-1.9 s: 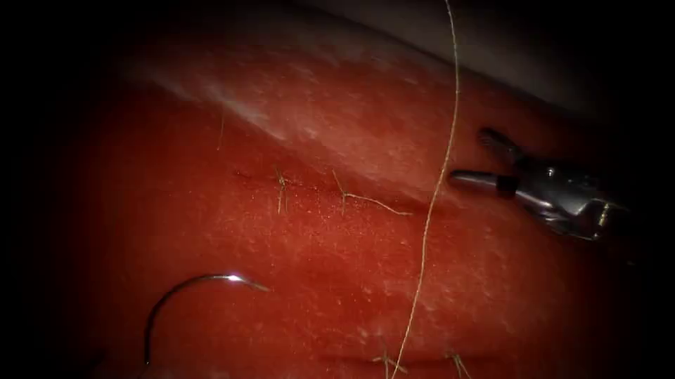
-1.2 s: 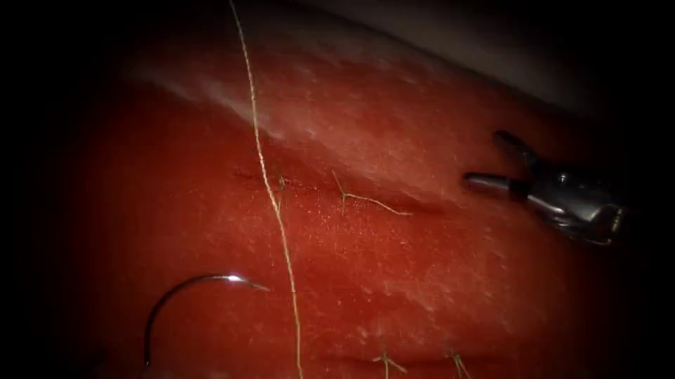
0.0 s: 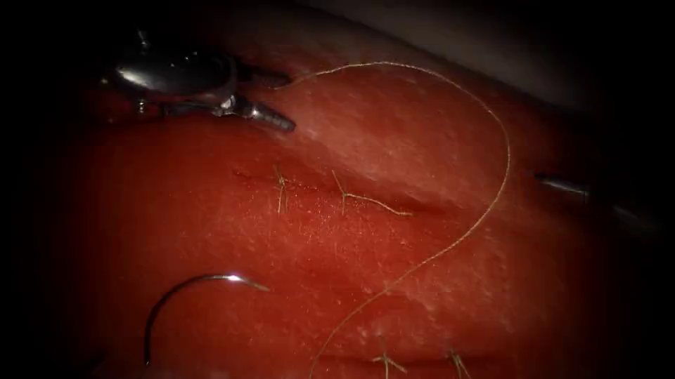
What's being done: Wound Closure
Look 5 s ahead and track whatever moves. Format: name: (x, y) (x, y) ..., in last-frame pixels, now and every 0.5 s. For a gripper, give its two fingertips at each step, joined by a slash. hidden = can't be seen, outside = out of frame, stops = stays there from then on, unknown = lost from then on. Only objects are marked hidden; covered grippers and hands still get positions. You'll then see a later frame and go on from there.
long suture thread: (475, 200) (454, 200) (454, 195) (448, 192) (364, 179) (371, 185) (379, 190) (385, 195) stops
left gripper: (291, 80)/(294, 127) (329, 104)/(332, 151) (334, 100)/(337, 147) (341, 102)/(344, 148) (342, 49)/(346, 98) (358, 80)/(360, 133) (375, 110)/(374, 169) (391, 140)/(388, 200) (405, 168)/(404, 214) (413, 198)/(413, 220) (407, 178)/(406, 185)
right gripper: (570, 135)/(537, 179) (403, 66)/(359, 128) (367, 88)/(362, 95) (365, 77)/(359, 84) (337, 114)/(332, 121) (382, 98)/(365, 122) (426, 82)/(397, 123) (462, 75)/(423, 131) (461, 104)/(423, 162) (468, 109)/(431, 167) (460, 121)/(423, 178)

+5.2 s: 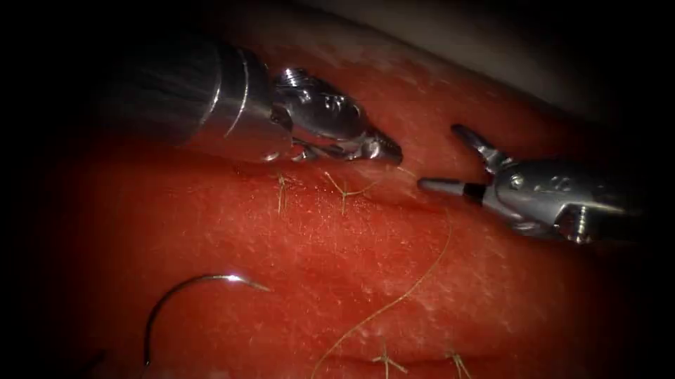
short suture tail: (371, 183) (379, 197) (379, 197) (379, 199) (381, 203) (383, 201) (369, 181) (367, 179) (366, 176) (374, 188) (378, 193)
left gripper: (402, 155)/(401, 161) (374, 135)/(373, 141) (391, 151)/(393, 177) (401, 170)/(404, 208) (404, 189)/(403, 219) (409, 203)/(407, 213) (392, 161)/(391, 167) (386, 152)/(384, 158) (381, 144)/(379, 155) (393, 159)/(394, 192) (403, 173)/(403, 215)
right gripper: (455, 127)/(418, 183) (385, 162)/(359, 207) (457, 150)/(431, 196) (500, 142)/(473, 188) (494, 141)/(465, 187) (482, 141)/(451, 187) (443, 142)/(411, 188) (400, 149)/(369, 198) (393, 148)/(361, 191) (471, 148)/(445, 193) (493, 151)/(468, 195)

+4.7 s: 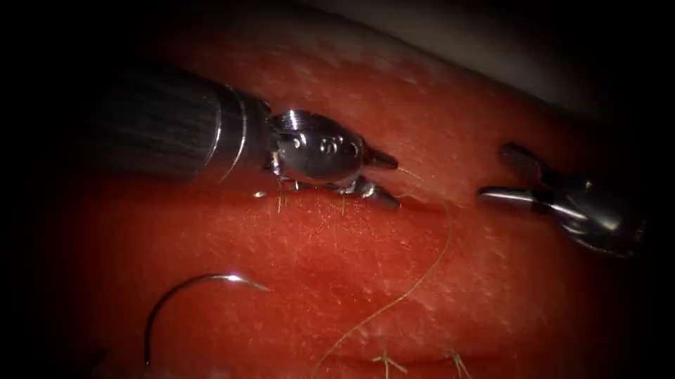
short suture tail: (378, 193) (378, 193) (378, 187) (364, 171) (350, 161) (346, 161) (346, 161) (346, 159) hidden hidden hidden
left gripper: (398, 165)/(400, 206) (406, 179)/(405, 220) (409, 188)/(408, 196) (393, 171)/(391, 178) (375, 159)/(373, 166) (367, 162)/(365, 169) (368, 164)/(366, 171) (367, 162)/(365, 169) (325, 126)/(323, 133) (273, 82)/(271, 89) (231, 77)/(229, 97)
right gripper: (502, 148)/(479, 194) (487, 153)/(461, 196) (482, 153)/(457, 196) (441, 155)/(412, 201) (392, 158)/(363, 203) (353, 156)/(324, 196) (327, 149)/(299, 187) (279, 172)/(270, 185) (306, 157)/(291, 179) (354, 131)/(324, 172) (372, 125)/(339, 170)

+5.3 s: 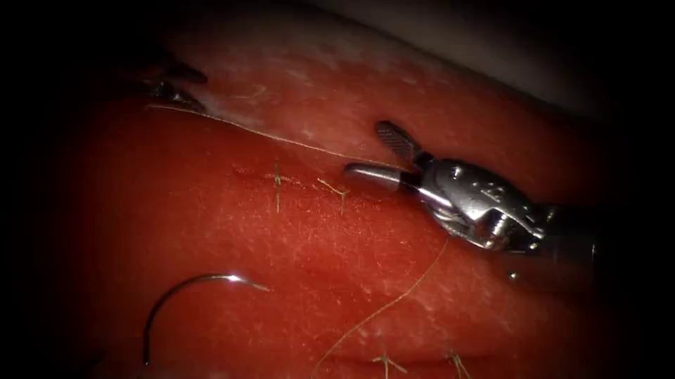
curved suture needle: (192, 295) (192, 295) (192, 295) (192, 295) (189, 292) (193, 268) (260, 194) (280, 114) (288, 88) (290, 96) (299, 95)
long suture thread: (385, 195) (385, 195) (385, 195) (385, 195) (385, 195) (383, 196) (372, 204) (359, 212) (351, 218) stops
left gripper: (207, 79)/(205, 111) (196, 28)/(196, 60) (214, 113)/(213, 159) (222, 215)/(218, 268) (245, 246)/(239, 287) (256, 257)/(252, 263) (317, 170)/(313, 176) (324, 69)/(323, 78) (329, 35)/(330, 49) (335, 44)/(337, 63) (343, 19)/(352, 60)
right gripper: (379, 124)/(345, 169) (435, 122)/(405, 166) (448, 126)/(418, 175) (437, 128)/(407, 178) (428, 128)/(398, 180) (426, 129)/(396, 180) (422, 132)/(393, 183) (387, 144)/(358, 189) (333, 147)/(299, 189) (276, 149)/(248, 179) (258, 153)/(248, 166)

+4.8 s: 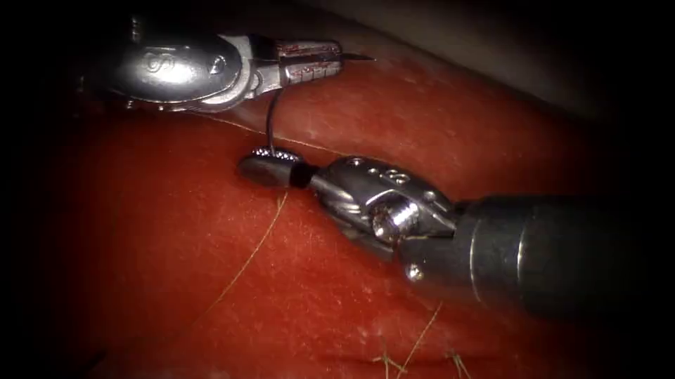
curved suture needle: (293, 99) (337, 96) (403, 103) (410, 109) (381, 112) (352, 115) (336, 113) (338, 111) (321, 108) (280, 108) (264, 108)
long suture thread: (348, 221) (349, 226) (348, 236) (347, 241) (346, 242) (344, 243) (344, 245) (343, 243) (335, 238) (328, 229) (329, 227)
left gripper: (341, 48)/(342, 67) (331, 3)/(344, 49) (326, 2)/(338, 35) (346, 25)/(354, 45) (340, 75)/(343, 89) (334, 124)/(332, 133) (333, 147)/(328, 153) (339, 135)/(334, 141) (325, 126)/(321, 133) (278, 129)/(273, 135) (265, 130)/(260, 136)
right gripper: (251, 154)/(239, 166) (314, 146)/(304, 158) (412, 115)/(405, 129) (434, 83)/(432, 101) (413, 76)/(414, 99) (393, 68)/(397, 98) (390, 54)/(392, 100) (385, 40)/(381, 107) (351, 38)/(347, 112) (405, 85)/(399, 132) (442, 99)/(427, 133)

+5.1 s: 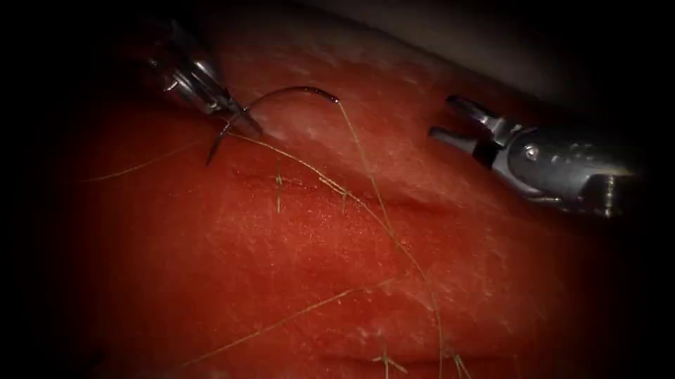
curved suture needle: (263, 107) (324, 110) (376, 116) (387, 132) (394, 139) (415, 147) (436, 153) (446, 141) (438, 135) (423, 138) (415, 141)
long suture thread: (329, 227) (344, 233) (358, 240) (363, 247) (366, 250) stops
left gripper: (264, 130)/(259, 136) (333, 133)/(329, 139) (391, 140)/(388, 146) (405, 157)/(402, 164) (413, 165)/(409, 172) (417, 149)/(423, 163) (414, 128)/(422, 158) (413, 151)/(417, 182) (409, 220)/(410, 247) (385, 262)/(384, 289) (374, 270)/(372, 295)
right gripper: (448, 99)/(430, 132) (470, 100)/(443, 140) (480, 99)/(446, 145) (445, 92)/(417, 135) (417, 94)/(402, 118) (424, 100)/(414, 117) (441, 108)/(431, 124) (450, 102)/(441, 118) (441, 97)/(433, 115) (423, 102)/(416, 120) (413, 108)/(407, 127)

